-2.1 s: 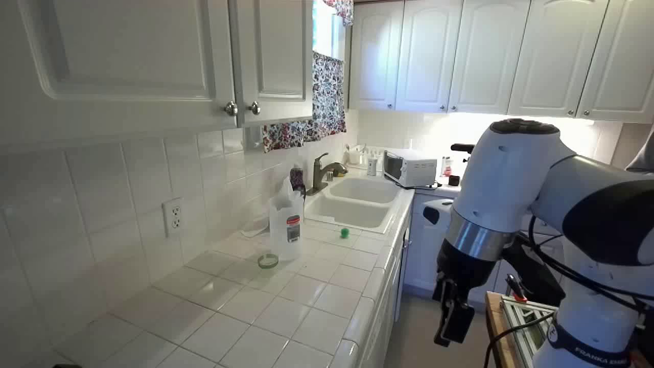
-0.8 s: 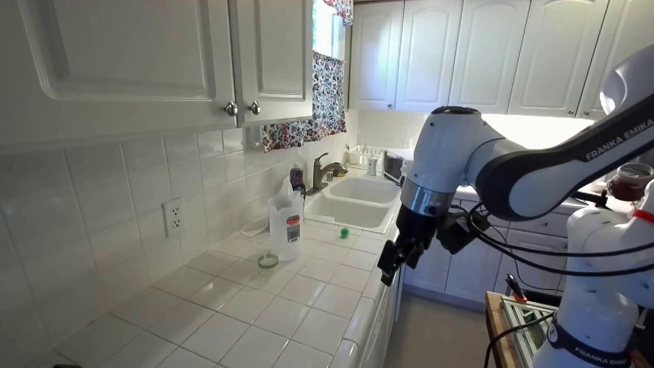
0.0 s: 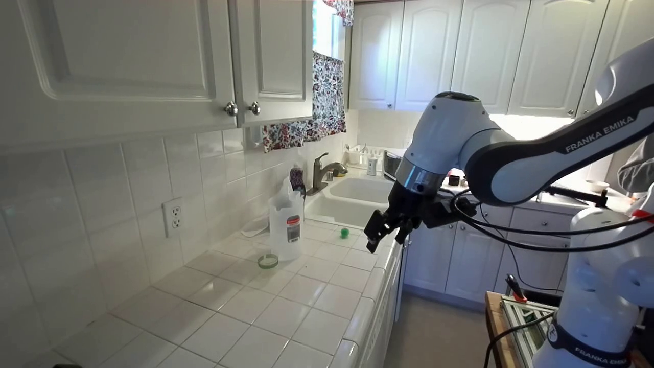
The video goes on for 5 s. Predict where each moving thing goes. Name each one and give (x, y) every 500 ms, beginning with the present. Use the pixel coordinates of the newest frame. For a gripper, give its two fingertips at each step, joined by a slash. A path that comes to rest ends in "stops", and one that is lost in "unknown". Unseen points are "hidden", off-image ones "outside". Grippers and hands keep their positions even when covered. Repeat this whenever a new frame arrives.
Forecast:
gripper: (396, 240)/(370, 248) (394, 223)/(366, 226) (376, 207)/(350, 206) (368, 205)/(344, 205) (367, 205)/(344, 205) (367, 205)/(344, 205) (367, 205)/(344, 205) (368, 205)/(344, 205) (365, 193)/(341, 190) (348, 190)/(326, 187) (348, 190)/(326, 188)

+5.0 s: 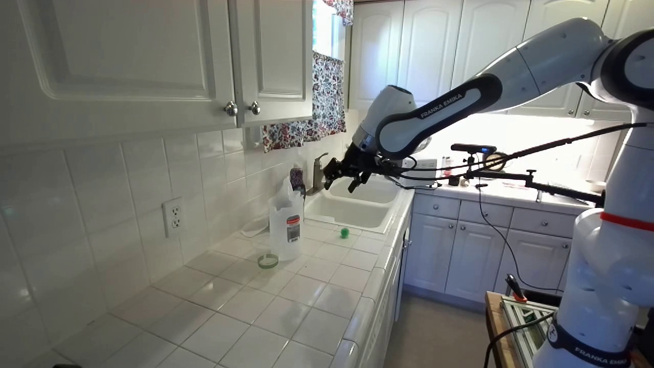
gripper: (348, 190)/(326, 188) (347, 188)/(326, 186) (343, 189)/(322, 188) (337, 189)/(316, 188) (327, 191)/(306, 189) (321, 195)/(299, 193) (314, 201)/(292, 199) (304, 206)/(291, 205) (298, 207)/(296, 207) (299, 206)/(298, 206) (304, 195)/(303, 195)

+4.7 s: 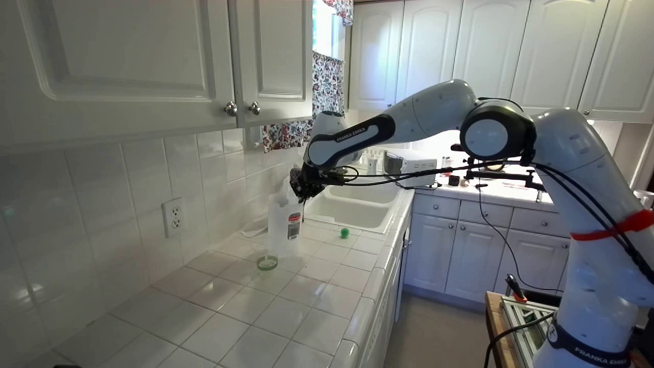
translucent plastic jug with red label: (285, 220) (287, 210) (284, 207) (282, 204) (280, 202) stops
gripper: (302, 204)/(300, 204) (303, 192)/(302, 192) (298, 191)/(297, 191) (295, 186)/(294, 186) (293, 185)/(291, 185) (290, 186)/(289, 187) (290, 187)/(289, 187) (288, 184)/(287, 185) stops

